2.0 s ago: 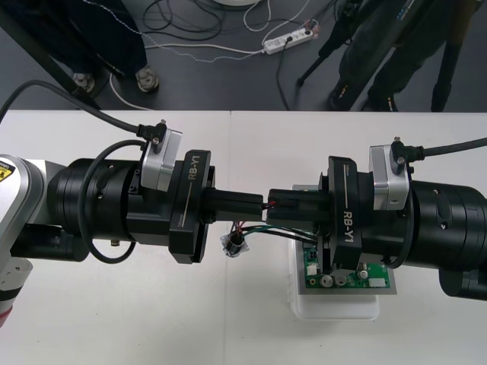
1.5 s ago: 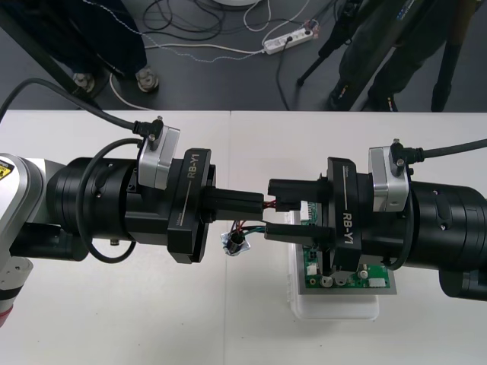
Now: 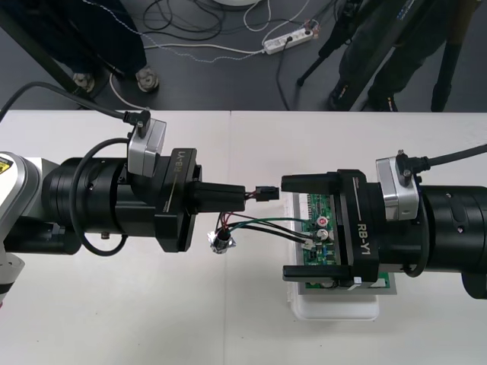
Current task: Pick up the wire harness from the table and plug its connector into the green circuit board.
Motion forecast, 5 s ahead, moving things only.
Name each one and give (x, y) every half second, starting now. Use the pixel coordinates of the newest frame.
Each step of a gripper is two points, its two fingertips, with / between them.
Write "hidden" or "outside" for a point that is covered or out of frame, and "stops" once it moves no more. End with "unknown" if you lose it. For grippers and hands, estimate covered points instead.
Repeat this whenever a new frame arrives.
wire harness with black connector: (253, 223) (238, 221) (226, 223) (219, 231) (212, 238) (216, 248) (229, 254) (241, 254) (252, 251) (263, 249) (268, 250)
robot's left gripper: (240, 205)/(241, 204) (220, 202)/(220, 201) (204, 213)/(205, 211) (193, 223)/(193, 222) (193, 230)/(194, 229) (199, 242)/(199, 241) (214, 250)/(214, 249) (229, 252)/(229, 251) (249, 243)/(249, 242) (262, 242)/(262, 241) (270, 246)/(270, 245)
robot's right gripper: (282, 263)/(280, 185) (323, 295)/(308, 221) (347, 247)/(344, 183) (368, 227)/(373, 172) (404, 214)/(402, 160) (420, 224)/(415, 173) (425, 247)/(416, 197) (423, 266)/(415, 216) (415, 271)/(411, 222) (405, 276)/(401, 227) (396, 282)/(390, 233)

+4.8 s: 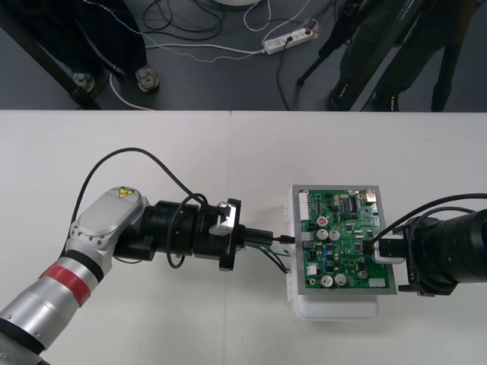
robot's left gripper: (267, 245)/(267, 244) (272, 249)/(272, 248) (273, 250)/(273, 249) (274, 249)/(274, 248) (275, 249)/(275, 248) (276, 251)/(276, 250) (281, 251)/(281, 250) (281, 251)/(282, 250) (281, 260)/(283, 239) (278, 273)/(282, 223) (243, 262)/(247, 213)
robot's right gripper: (400, 280)/(395, 232) (396, 274)/(391, 226) (393, 268)/(385, 220) (390, 267)/(382, 219) (388, 266)/(380, 218) (387, 266)/(379, 218) (387, 266)/(379, 218) (387, 266)/(380, 218) (387, 266)/(379, 218) (387, 266)/(379, 218) (391, 262)/(381, 214)

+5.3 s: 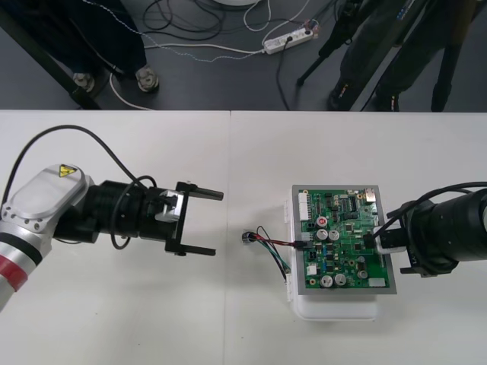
robot's left gripper: (212, 254)/(220, 205) (167, 233)/(180, 182) (139, 201)/(149, 142) (114, 204)/(128, 144) (100, 208)/(117, 145) (95, 220)/(115, 157) (92, 229)/(110, 170) (89, 238)/(107, 180) stops
robot's right gripper: (401, 262)/(389, 215) (414, 251)/(406, 202) (414, 254)/(399, 197) (423, 259)/(402, 196) (425, 260)/(401, 194) (426, 254)/(402, 189) (425, 247)/(403, 183) stops

